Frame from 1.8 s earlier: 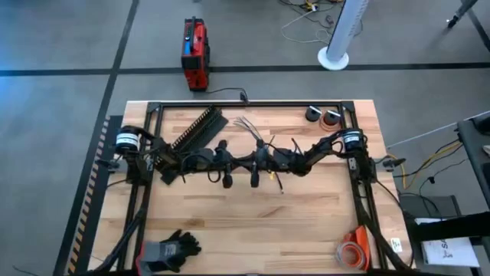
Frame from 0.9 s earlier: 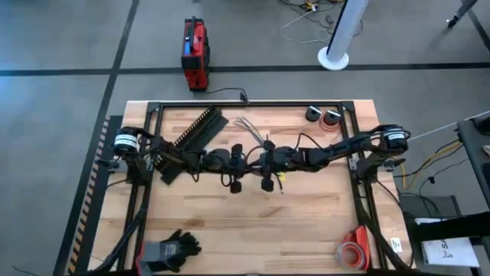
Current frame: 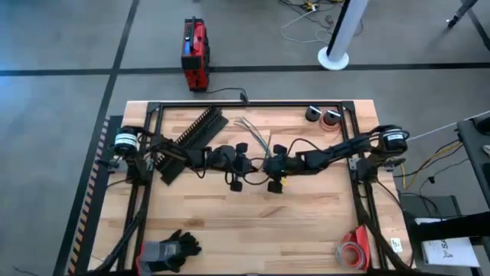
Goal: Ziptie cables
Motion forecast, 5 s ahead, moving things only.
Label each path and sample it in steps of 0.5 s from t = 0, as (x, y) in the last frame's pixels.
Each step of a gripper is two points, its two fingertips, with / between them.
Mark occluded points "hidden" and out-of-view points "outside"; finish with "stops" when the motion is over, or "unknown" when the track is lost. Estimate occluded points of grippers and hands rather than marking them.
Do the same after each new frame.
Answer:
black zip tie: (266, 150) (267, 150) (266, 150) (265, 152) (262, 158) (260, 163) (260, 164) (260, 165) stops
left gripper: (259, 169)/(259, 171) (258, 167)/(256, 169) (259, 170)/(257, 172) (256, 172)/(255, 173) (255, 175)/(253, 176) stops
right gripper: (262, 163)/(263, 169) (267, 150)/(269, 159) (266, 149)/(267, 157) (265, 150)/(266, 154) (263, 151)/(264, 154) stops

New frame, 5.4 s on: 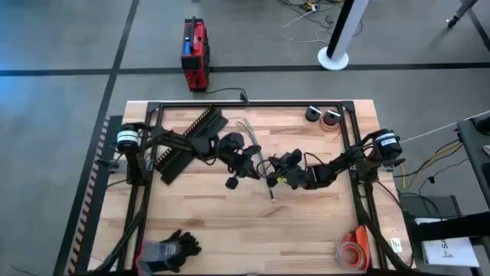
black zip tie: (263, 172) (263, 176) (262, 178) (260, 179) (259, 179) stops
left gripper: (260, 177)/(258, 179) (262, 181)/(260, 183) (261, 182)/(258, 184) (259, 184)/(256, 186) stops
right gripper: (269, 158)/(268, 160) (266, 164)/(264, 166) (262, 167)/(261, 169) (261, 165)/(260, 167) (260, 163)/(259, 166) (260, 163)/(258, 166) (260, 163)/(258, 166) (259, 164)/(257, 166) (256, 167)/(254, 169) stops

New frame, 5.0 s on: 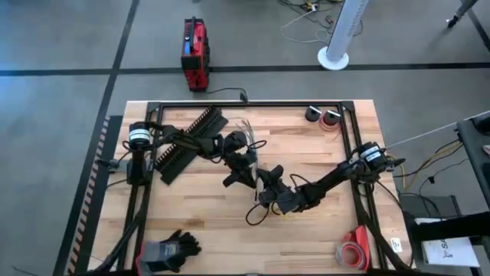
left gripper: (256, 186)/(254, 189) (257, 184)/(255, 186) (257, 181)/(255, 183) (258, 180)/(256, 182) (259, 179)/(257, 181) stops

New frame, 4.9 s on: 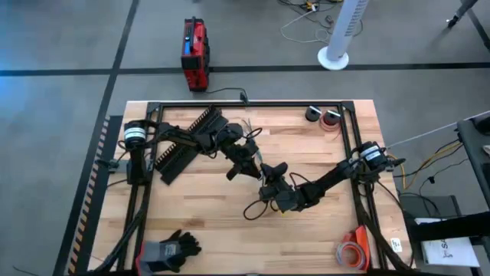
black zip tie: (261, 175) (260, 175) (261, 175) (259, 177) (257, 179) (255, 182) (252, 185) stops
left gripper: (261, 176)/(259, 179) (261, 176)/(259, 179) (261, 176)/(259, 179) (260, 177)/(258, 180) (257, 179)/(255, 182) (254, 182)/(252, 185) (252, 186)/(250, 189) stops
right gripper: (262, 163)/(260, 165) (260, 162)/(258, 164) (259, 163)/(258, 165) (259, 168)/(256, 171) (257, 170)/(254, 177) (257, 176)/(255, 186) (253, 180)/(253, 190) (251, 182)/(251, 188) stops

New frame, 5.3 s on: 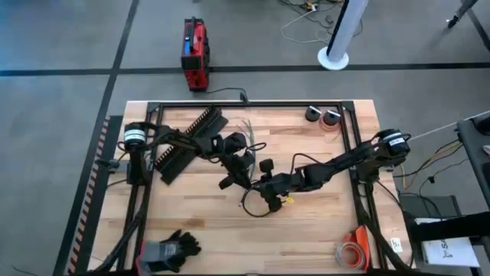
black zip tie: (251, 186) (251, 185) (252, 179) (255, 165) (257, 157) (258, 156) (259, 156) (259, 157) (256, 165) (252, 177) (251, 179)
left gripper: (251, 188)/(249, 190) (251, 185)/(247, 189) (245, 177)/(240, 180) (247, 160)/(244, 167) (253, 150)/(252, 159) (260, 151)/(260, 158) (261, 153)/(261, 156) (260, 155)/(260, 157) (258, 162)/(257, 164) (256, 173)/(255, 175) (254, 176)/(253, 178)
right gripper: (251, 186)/(251, 188) (251, 185)/(251, 187) (253, 177)/(253, 179) (256, 164)/(256, 166) (257, 156)/(257, 158) (257, 155)/(257, 158) (257, 155)/(257, 157) (259, 155)/(258, 159) (260, 158)/(260, 167) (257, 167)/(258, 178) (254, 172)/(255, 179)

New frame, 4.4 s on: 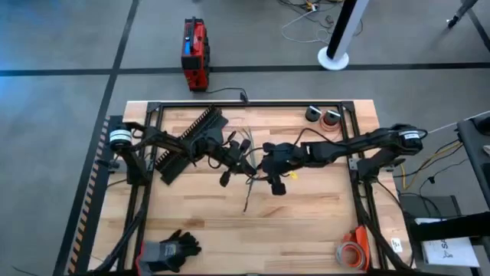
black zip tie: (252, 177) (251, 179) (250, 180) (250, 174) (253, 159) (254, 155) (254, 152) (254, 154) (253, 157) (252, 158) (250, 160)
left gripper: (256, 172)/(255, 175) (255, 176)/(253, 178) (253, 177)/(251, 180) (253, 170)/(249, 175) (251, 156)/(249, 164) (253, 168)/(251, 176) (257, 186)/(255, 191) (249, 202)/(246, 207) (234, 219)/(231, 223) (242, 186)/(240, 194) (249, 154)/(248, 165)
right gripper: (257, 166)/(259, 178) (254, 172)/(256, 179) (252, 175)/(253, 179) (252, 171)/(253, 173) (253, 157)/(253, 159) (253, 153)/(253, 155) (253, 150)/(253, 152) (253, 151)/(253, 154) (253, 154)/(253, 157) (252, 157)/(252, 159) (250, 158)/(250, 161)

